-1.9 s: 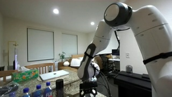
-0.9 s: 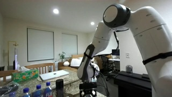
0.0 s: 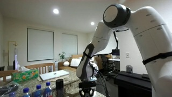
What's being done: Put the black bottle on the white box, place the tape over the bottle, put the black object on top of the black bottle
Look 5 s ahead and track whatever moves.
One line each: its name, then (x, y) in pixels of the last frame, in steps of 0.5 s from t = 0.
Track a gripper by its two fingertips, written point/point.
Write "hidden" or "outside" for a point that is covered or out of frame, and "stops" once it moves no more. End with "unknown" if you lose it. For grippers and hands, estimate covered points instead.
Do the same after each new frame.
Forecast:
long flat black object: hidden hidden (85, 73) (79, 70) (74, 69) (60, 76) (51, 77) (52, 75) (54, 75) (57, 76) (61, 77)
gripper: outside (88, 91)/(84, 91) (84, 70)/(80, 71) (81, 69)/(76, 71) (76, 69)/(72, 70) (61, 75)/(55, 77) (53, 75)/(47, 77) (54, 70)/(48, 71) (56, 75)/(49, 76) (59, 74)/(53, 76) (63, 76)/(57, 77)

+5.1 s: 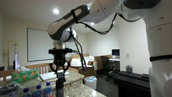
long flat black object: (61, 77) (61, 78) (60, 79) (60, 79) (59, 80) (58, 83) (55, 94) hidden hidden hidden hidden
gripper: (64, 77)/(58, 77) (64, 77)/(58, 78) (63, 78)/(57, 79) (62, 79)/(56, 80) (63, 79)/(56, 80) (66, 76)/(52, 78) (65, 77)/(53, 79) (62, 79)/(56, 80) (59, 79)/(57, 80) (53, 80)/(43, 82) (51, 93)/outside

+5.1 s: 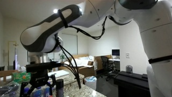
gripper: (50, 95)/outside (51, 95)/outside outside outside outside outside outside outside outside outside outside

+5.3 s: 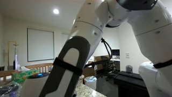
gripper: outside outside outside outside outside outside outside outside (39, 81)/(30, 81) (49, 67)/(44, 66) (49, 68)/(43, 67)

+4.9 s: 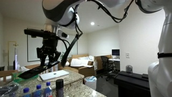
long flat black object: (39, 70) (48, 68) (56, 69) (56, 72) (57, 75) (57, 77) (57, 79) (56, 80) stops
gripper: (49, 68)/(43, 67) (56, 67)/(51, 66) (62, 69)/(58, 68) (63, 72)/(59, 71) (63, 75)/(59, 74) (63, 77)/(59, 76) (63, 78)/(59, 77) (62, 79)/(58, 79) stops

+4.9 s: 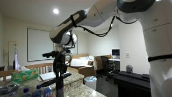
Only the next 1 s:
gripper: (61, 80)/(58, 79) (63, 79)/(57, 78) (62, 72)/(55, 71)

